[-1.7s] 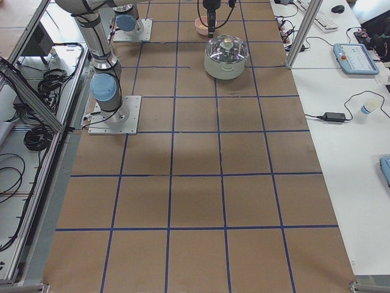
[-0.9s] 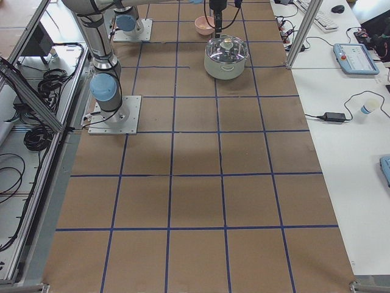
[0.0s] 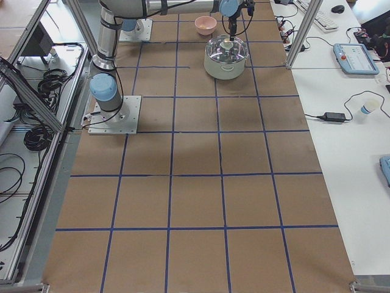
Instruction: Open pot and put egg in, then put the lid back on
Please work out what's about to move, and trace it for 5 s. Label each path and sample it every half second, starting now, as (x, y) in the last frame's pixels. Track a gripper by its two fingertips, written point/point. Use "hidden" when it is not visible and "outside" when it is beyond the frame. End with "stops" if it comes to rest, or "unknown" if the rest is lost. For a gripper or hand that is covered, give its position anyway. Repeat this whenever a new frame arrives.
glass pot lid: (227, 48) (227, 48) (227, 48) (227, 48) (227, 45) (227, 37) (219, 33) (212, 41) (210, 43) stops
robot's left gripper: outside outside/(208, 2) (206, 3)/(205, 11) (203, 7)/(202, 14) (203, 12)/(203, 20) (204, 17)/(203, 24) (204, 19)/(203, 26) (204, 21)/(203, 28) (204, 23)/(204, 30) stops
robot's right gripper: (231, 29)/(232, 40) (228, 34)/(229, 44) (229, 38)/(230, 48) (229, 41)/(229, 48) (229, 42)/(229, 48) (229, 29)/(230, 35) (221, 21)/(220, 27) (214, 33)/(214, 40) stops

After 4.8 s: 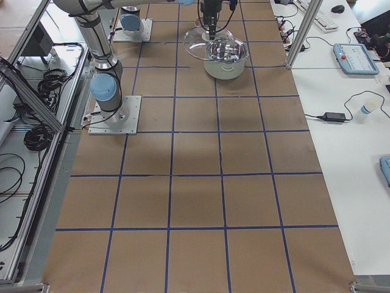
robot's left gripper: (205, 24)/(205, 31) (203, 25)/(204, 32) (203, 26)/(204, 32) (202, 26)/(204, 33) (203, 26)/(204, 33) (202, 28)/(203, 33) (202, 29)/(203, 33) (202, 27)/(203, 31) (203, 20)/(204, 24) (211, 14)/(212, 17) (217, 16)/(218, 20)

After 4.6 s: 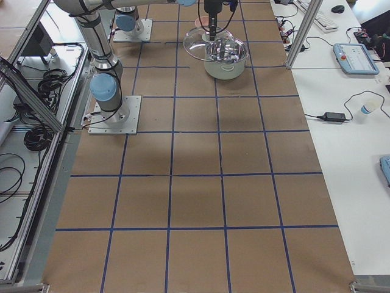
glass pot lid: (209, 43) (209, 43) (209, 43) (209, 43) (209, 43) (209, 44) (211, 44) (215, 43) (218, 43) (222, 43) (226, 43)
robot's left gripper: (213, 14)/(214, 17) (218, 18)/(219, 22) (225, 28)/(227, 33) (228, 37)/(230, 42) (227, 42)/(230, 47) (226, 44)/(228, 49) (227, 44)/(229, 49) (229, 35)/(232, 43) (227, 15)/(231, 24) outside outside
robot's right gripper: (212, 34)/(212, 40) (212, 33)/(212, 40) (212, 34)/(212, 40) (212, 34)/(212, 41) (212, 34)/(212, 41) (212, 34)/(212, 41) (212, 34)/(212, 41) (214, 33)/(214, 39) (221, 33)/(222, 40) (230, 34)/(229, 41) (229, 36)/(229, 41)

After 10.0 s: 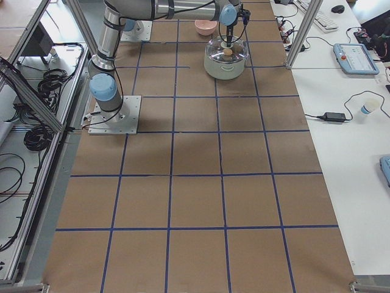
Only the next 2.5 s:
robot's right gripper: (229, 43)/(229, 48) (229, 41)/(228, 49) (229, 36)/(229, 45) (223, 26)/(223, 36) (214, 30)/(214, 41) (213, 30)/(213, 41)

